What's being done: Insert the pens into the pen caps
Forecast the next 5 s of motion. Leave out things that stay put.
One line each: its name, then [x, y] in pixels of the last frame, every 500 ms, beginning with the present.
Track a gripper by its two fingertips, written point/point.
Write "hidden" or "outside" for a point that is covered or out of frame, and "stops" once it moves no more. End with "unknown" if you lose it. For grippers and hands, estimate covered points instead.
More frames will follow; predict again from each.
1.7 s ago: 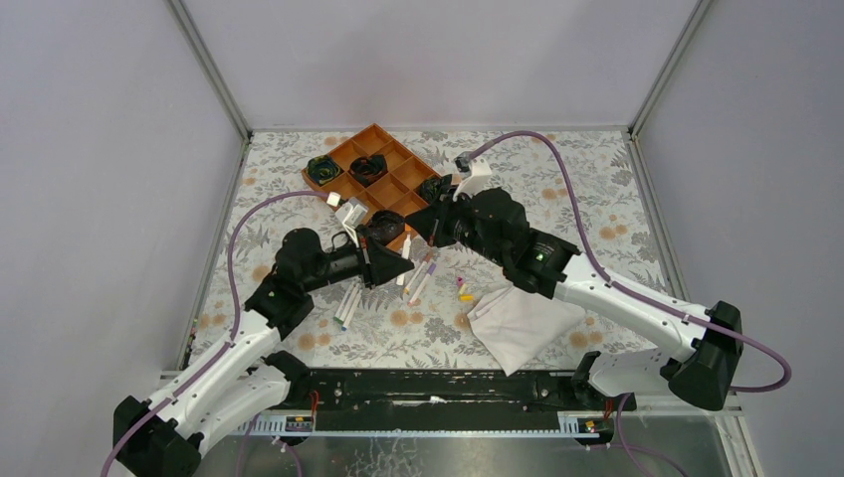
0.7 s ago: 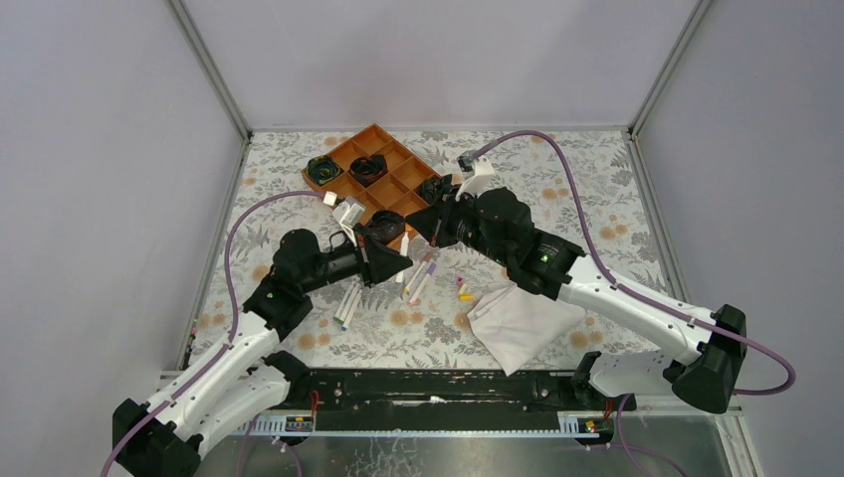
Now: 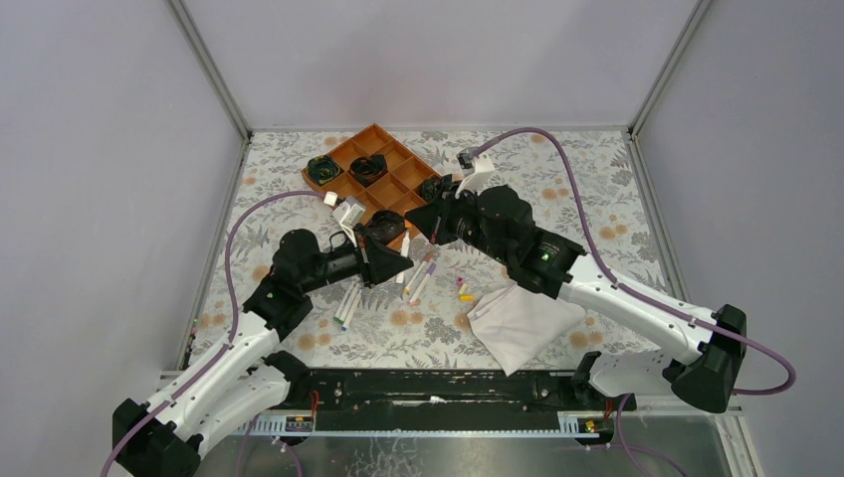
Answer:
white pen with orange tip: [402, 257] [402, 257] [402, 255] [400, 252] [385, 238] [367, 227] stops
orange pen cap: [407, 225] [407, 225] [408, 229] [409, 233] hidden [433, 228] hidden hidden hidden hidden hidden
robot's left gripper: [413, 259]/[413, 260] [413, 259]/[413, 260] [412, 258]/[413, 259] [409, 255]/[410, 256] [396, 242]/[397, 243] [374, 228]/[375, 229] stops
robot's right gripper: [410, 212]/[410, 212] [409, 212]/[409, 212] [408, 215]/[408, 215] [410, 221]/[410, 221] [426, 233]/[441, 228] [441, 238]/[459, 232] [428, 234]/[447, 225] [424, 233]/[441, 224] [427, 229]/[438, 223] [434, 236]/[442, 231] [430, 269]/[437, 262]

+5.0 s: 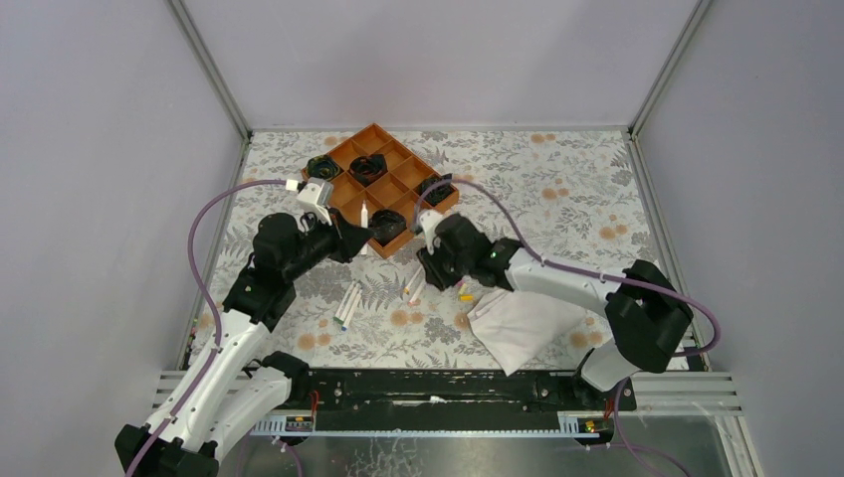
white pen with orange tip: [364, 227] [364, 227] [364, 228] [364, 228] [364, 229] [364, 229] [364, 229] [364, 229] [386, 262] [410, 288] [417, 293]
orange pen cap: hidden hidden hidden hidden hidden hidden hidden hidden hidden [439, 272] [427, 255]
robot's left gripper: [370, 229]/[372, 229] [371, 230]/[372, 230] [370, 230]/[372, 230] [370, 230]/[371, 230] [370, 231]/[371, 231] [370, 231]/[372, 232] [370, 231]/[372, 232] [371, 231]/[372, 232] [380, 245]/[381, 245] [418, 291]/[419, 292] [424, 297]/[425, 298]
robot's right gripper: [429, 279]/[436, 272] [431, 332]/[438, 324] [429, 337]/[442, 322] [432, 332]/[449, 324] [432, 336]/[445, 331] [423, 332]/[437, 327] [427, 331]/[436, 326] [425, 326]/[429, 323] [439, 323]/[439, 323] [439, 257]/[439, 257] [429, 239]/[429, 239]

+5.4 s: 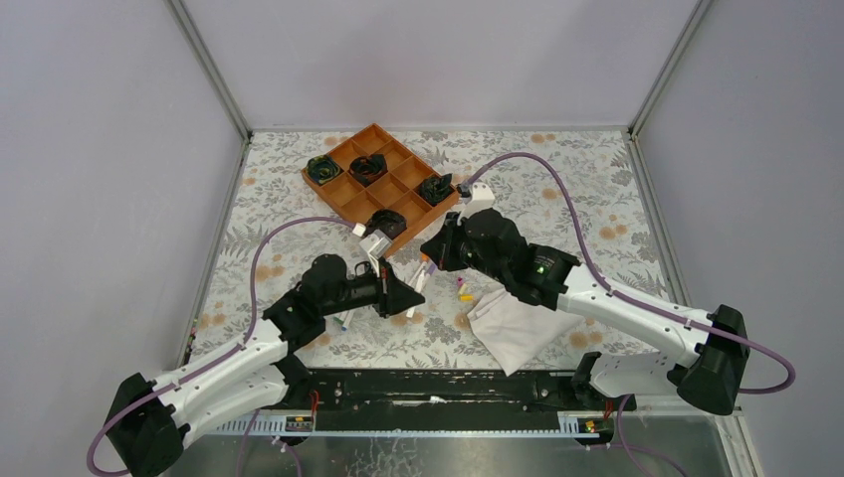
white pen with orange tip: [417, 293] [414, 288] [406, 274] [352, 215] [339, 229] [341, 239] [342, 237] [354, 239] [376, 244] [397, 249] [418, 255]
orange pen cap: [425, 258] hidden hidden [295, 260] hidden hidden [273, 231] stops
robot's left gripper: [424, 296]/[425, 297] [424, 294]/[425, 294] [417, 280]/[418, 281] [352, 213]/[353, 213] [340, 230]/[341, 230] [352, 239]/[352, 239] [355, 236]/[355, 236] [346, 236]/[357, 233] [299, 228]/[322, 210] [269, 230]/[290, 215] [262, 217]/[282, 206]
robot's right gripper: [425, 246]/[425, 246] [424, 248]/[424, 248] [426, 253]/[428, 253] [406, 272]/[422, 264] [384, 260]/[405, 247] [362, 266]/[377, 252] [339, 264]/[349, 255] [349, 257]/[350, 256] [420, 254]/[423, 253] [426, 270]/[428, 269] [421, 275]/[423, 274]

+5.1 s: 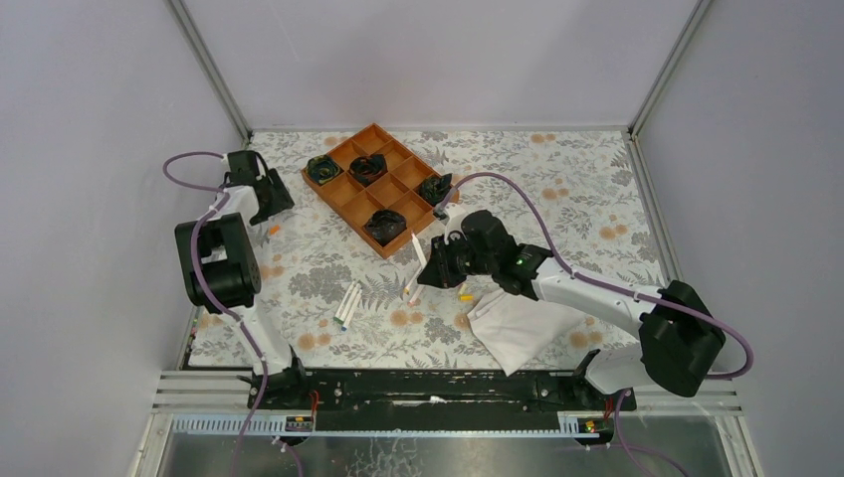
white pen with orange tip: [422, 256] [422, 257] [425, 260] [426, 261] [429, 262] [429, 262] [450, 256] [472, 256] [481, 258] stops
robot's left gripper: [262, 216]/[282, 205] [264, 217]/[284, 207] [264, 222]/[282, 213] [266, 231]/[283, 224] [270, 232]/[278, 228] [276, 230]/[277, 229] [321, 224]/[322, 224] [409, 297]/[410, 297] [425, 325]/[426, 325] [423, 321]/[429, 325] [413, 314]/[421, 317]
robot's right gripper: [420, 278]/[422, 276] [419, 279]/[422, 278] [422, 282]/[424, 281] [424, 283]/[426, 282] [427, 286]/[429, 285] [427, 286]/[429, 285] [447, 279]/[449, 278] [472, 278]/[475, 277] [479, 281]/[482, 280] stops

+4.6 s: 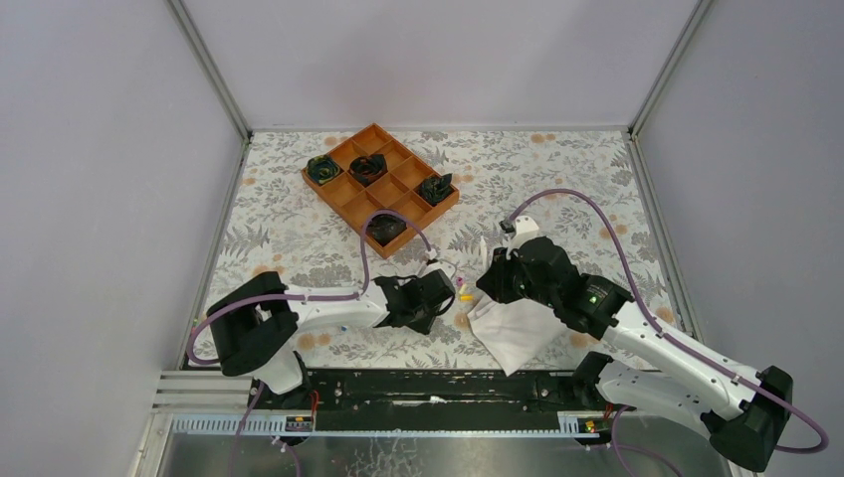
white pen with orange tip: [484, 258] [484, 259] [486, 263] [484, 267] [469, 270] [468, 269] [456, 262] [395, 224] [365, 217] [360, 218] [359, 220]
robot's left gripper: [419, 319]/[426, 322] [413, 313]/[421, 317] [423, 300]/[432, 303] [436, 263]/[457, 266] [462, 274]/[477, 276] [470, 273]/[478, 274] [479, 272]/[481, 273] [411, 224]/[413, 223] [369, 217]/[371, 217] stops
robot's right gripper: [480, 281]/[483, 280] [480, 280]/[483, 280] [482, 281]/[485, 281] [476, 292]/[479, 291] [459, 293]/[460, 292] [456, 292]/[457, 290] [454, 293]/[456, 292] [454, 306]/[465, 301] [438, 310]/[451, 310] [428, 309]/[439, 309] [435, 312]/[445, 312]

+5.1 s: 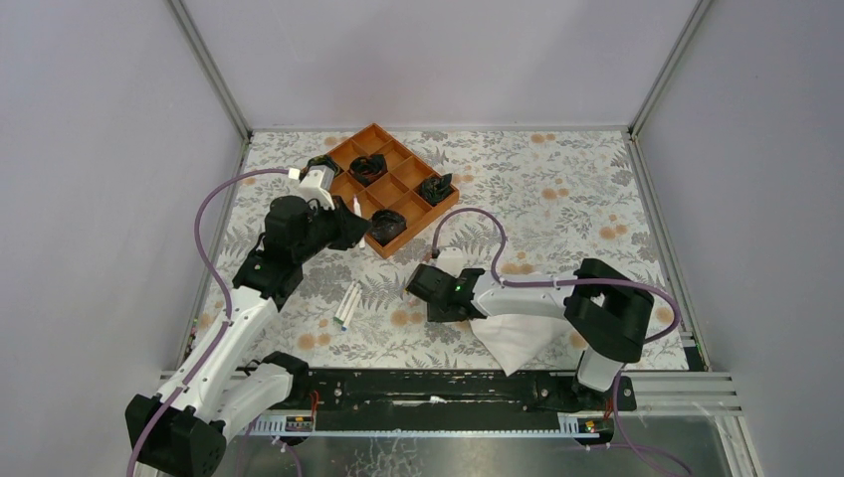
white pen with orange tip: [359, 220] [359, 220] [359, 220] [358, 220] [357, 220] [357, 220] [357, 221] [357, 221] [356, 221] [383, 250] [414, 285]
robot's left gripper: [367, 221]/[369, 221] [366, 221]/[369, 221] [365, 221]/[368, 221] [365, 221]/[368, 221] [364, 221]/[367, 221] [364, 221]/[367, 221] [364, 222]/[367, 222] [364, 223]/[367, 223] [362, 222]/[365, 222] [371, 228]/[373, 228] [426, 290]/[428, 292]
robot's right gripper: [435, 312]/[445, 312] [432, 311]/[443, 310] [437, 310]/[444, 309] [441, 309]/[445, 308] [439, 300]/[442, 299] [432, 291]/[437, 290] [428, 290]/[436, 289] [429, 297]/[436, 296] [435, 300]/[438, 300] [438, 287]/[441, 286] [452, 267]/[455, 266]

